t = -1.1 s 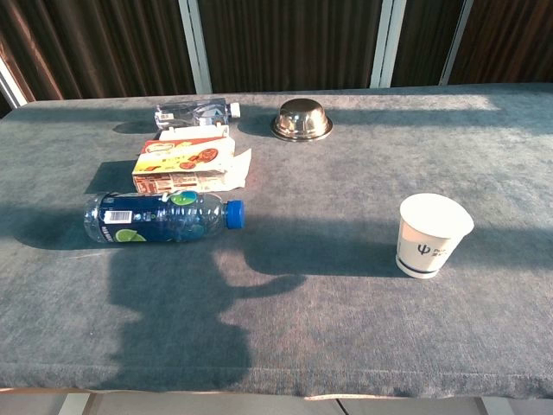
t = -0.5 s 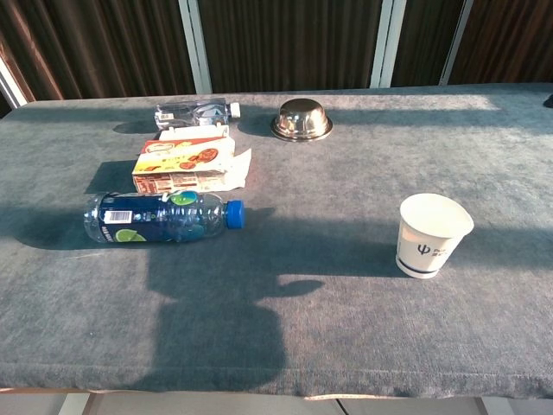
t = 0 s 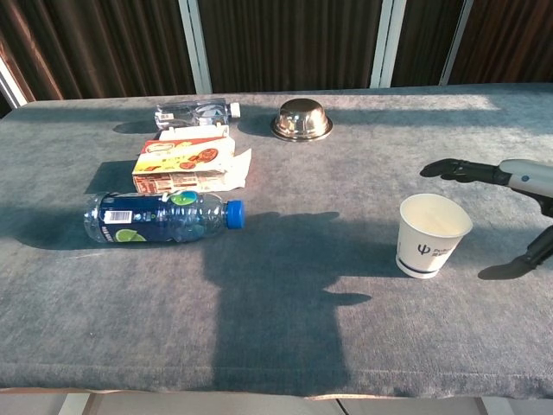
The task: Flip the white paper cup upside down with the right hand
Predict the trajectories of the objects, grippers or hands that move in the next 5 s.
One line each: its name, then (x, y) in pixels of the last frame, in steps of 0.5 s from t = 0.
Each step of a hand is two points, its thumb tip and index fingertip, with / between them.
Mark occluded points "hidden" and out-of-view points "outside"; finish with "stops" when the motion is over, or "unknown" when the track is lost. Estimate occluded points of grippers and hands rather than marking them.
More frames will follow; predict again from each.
white paper cup: (429, 237) (433, 227) (445, 207) (479, 188) (483, 209) (462, 206) (454, 200) (451, 187) (466, 162) (468, 170) (458, 196)
right hand: (480, 275)/(422, 174) (448, 255)/(410, 176) (445, 229)/(424, 180) (483, 218)/(454, 175) (501, 235)/(452, 183) (498, 230)/(439, 160) (490, 216)/(453, 172) (477, 201)/(449, 166) (488, 168)/(456, 144) (488, 170)/(451, 159) (481, 195)/(434, 186)

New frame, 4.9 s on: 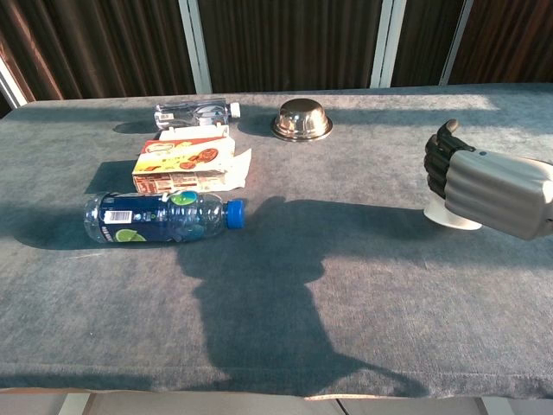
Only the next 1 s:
white paper cup: (458, 193) (458, 209) (458, 209)
right hand: (478, 192)/(439, 191) (496, 209)/(412, 167) (540, 239)/(448, 140)

